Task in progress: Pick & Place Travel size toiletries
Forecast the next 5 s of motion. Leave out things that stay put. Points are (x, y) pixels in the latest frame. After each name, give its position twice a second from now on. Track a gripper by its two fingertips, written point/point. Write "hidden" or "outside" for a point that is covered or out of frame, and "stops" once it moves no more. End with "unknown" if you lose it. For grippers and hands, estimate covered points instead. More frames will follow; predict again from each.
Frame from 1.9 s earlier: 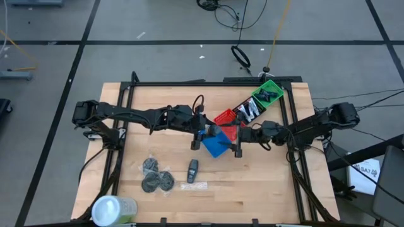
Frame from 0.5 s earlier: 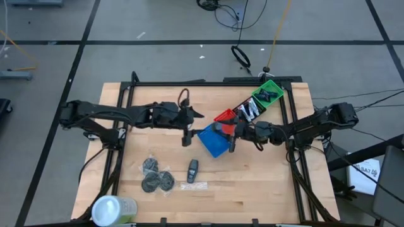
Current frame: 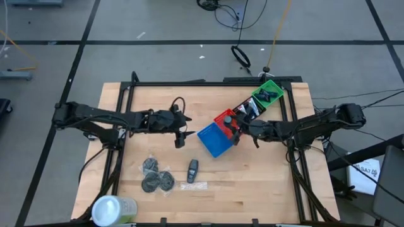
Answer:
dark gray deodorant bottle: (193, 171) (193, 171) (193, 171) (193, 171) (193, 171) (193, 171) (193, 171) hidden hidden hidden (206, 170)
round dark item in plastic wrap: (151, 182) (151, 182) (151, 182) (151, 182) (149, 183) (146, 184) (144, 186) stops
round dark item in plastic wrap: (166, 181) (166, 181) (166, 181) (166, 181) (165, 182) (162, 185) (160, 187) stops
robot's left gripper: (193, 120)/(195, 131) (188, 119)/(191, 130) (188, 120)/(191, 130) (189, 142)/(191, 152) (191, 163)/(195, 174) (184, 162)/(191, 170) (182, 158)/(184, 170) (177, 174)/(176, 186) (175, 176)/(174, 188) (177, 173)/(176, 181) (202, 163)/(199, 172)
robot's right gripper: (225, 122)/(229, 116) (228, 124)/(233, 117) (227, 125)/(234, 116) (219, 134)/(222, 124) (219, 135)/(222, 124) (220, 139)/(222, 128) (220, 138)/(222, 128) (220, 138)/(222, 128) (220, 139)/(222, 128) (220, 140)/(222, 129) (221, 150)/(220, 138)

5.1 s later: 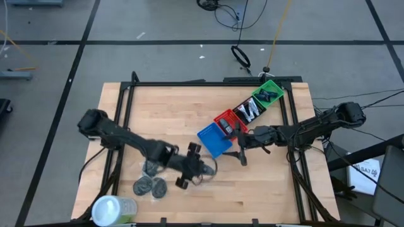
dark gray deodorant bottle: (206, 170) (209, 159) (212, 155) (213, 154) (215, 153) (218, 147) (224, 135) (229, 124) (234, 123) stops
robot's left gripper: (204, 163)/(201, 172) (210, 154)/(207, 162) (214, 152)/(210, 160) (214, 152)/(210, 161) (215, 150)/(211, 160) (212, 136)/(210, 151) (206, 135)/(206, 150) (190, 130)/(191, 146) (165, 115)/(170, 128) (166, 118)/(171, 131) (168, 121)/(172, 134)
robot's right gripper: (221, 152)/(220, 139) (219, 162)/(216, 148) (216, 159)/(214, 145) (209, 161)/(207, 148) (209, 159)/(208, 151) (208, 154)/(207, 146) (213, 142)/(213, 135) (227, 125)/(229, 119) (235, 119)/(238, 115) (233, 122)/(239, 114) (228, 127)/(232, 116)

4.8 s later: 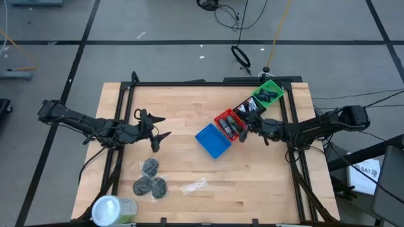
round dark item in plastic wrap: (150, 168) (150, 168) hidden (151, 167) (160, 159) (171, 150) (175, 146) hidden hidden hidden (175, 146)
round dark item in plastic wrap: (143, 186) (143, 186) (143, 186) hidden hidden (179, 163) (182, 163) (188, 157) (195, 146) (206, 140) (214, 141)
round dark item in plastic wrap: (159, 188) (159, 188) (159, 188) (159, 188) (167, 178) (176, 171) (182, 171) (183, 173) stops
robot's left gripper: (167, 119)/(172, 131) (166, 132)/(170, 145) (145, 170)/(152, 181) (141, 183)/(150, 191) (152, 174)/(160, 183) (169, 164)/(173, 172) (172, 167)/(173, 168) (178, 163)/(178, 163) (190, 146)/(190, 146) (203, 141)/(203, 141) (211, 142)/(211, 142)
robot's right gripper: (231, 121)/(237, 112) (227, 131)/(230, 120) stops

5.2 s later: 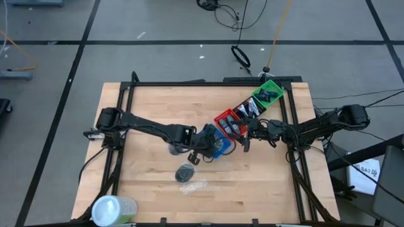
round dark item in plastic wrap: (175, 146) (175, 146) (175, 146) hidden hidden hidden hidden hidden hidden (194, 151) (200, 145)
robot's left gripper: (212, 144)/(211, 145) (208, 141)/(208, 143) (208, 133)/(206, 142) (177, 132)/(181, 139) (166, 143)/(170, 148) (170, 142)/(177, 149) (171, 142)/(179, 149) (174, 146)/(176, 148) (177, 142)/(177, 142) (193, 152)/(193, 152) (205, 145)/(205, 145)

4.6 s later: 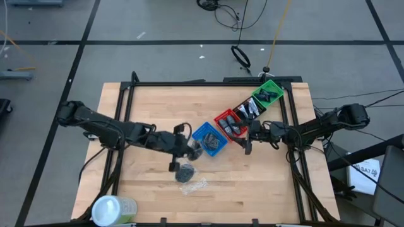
round dark item in plastic wrap: (194, 151) (202, 144) (209, 137) (207, 136) stops
round dark item in plastic wrap: (184, 173) (184, 173) (184, 173) (184, 173) (184, 173) (184, 173) hidden hidden hidden hidden (192, 161)
robot's left gripper: (195, 152)/(195, 152) (207, 144)/(207, 144) (210, 138)/(210, 138) (208, 131)/(209, 136) (189, 138)/(191, 146) (183, 169)/(184, 175) (185, 175)/(187, 181) (184, 173)/(187, 183) (182, 166)/(185, 175) (183, 170)/(184, 172) (190, 164)/(190, 165)

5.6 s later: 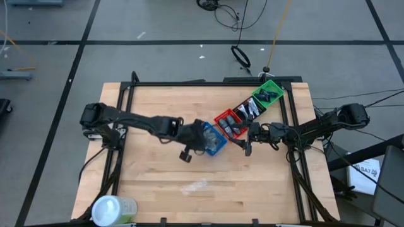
robot's left gripper: (204, 144)/(204, 144) (208, 146)/(208, 146) (208, 136)/(207, 137) (208, 135)/(206, 139) (208, 129)/(205, 138) (196, 130)/(194, 142) (163, 135)/(159, 147) (156, 137)/(152, 148) (156, 137)/(153, 148) (156, 137)/(154, 148) (158, 137)/(156, 147)
robot's right gripper: (228, 138)/(230, 126) (228, 138)/(230, 126) (228, 138)/(230, 126) (228, 138)/(229, 126) (228, 138)/(229, 126) (228, 138)/(230, 126) (241, 134)/(242, 123) (255, 140)/(252, 128) (257, 142)/(254, 130) (252, 143)/(251, 131) (252, 142)/(251, 131)

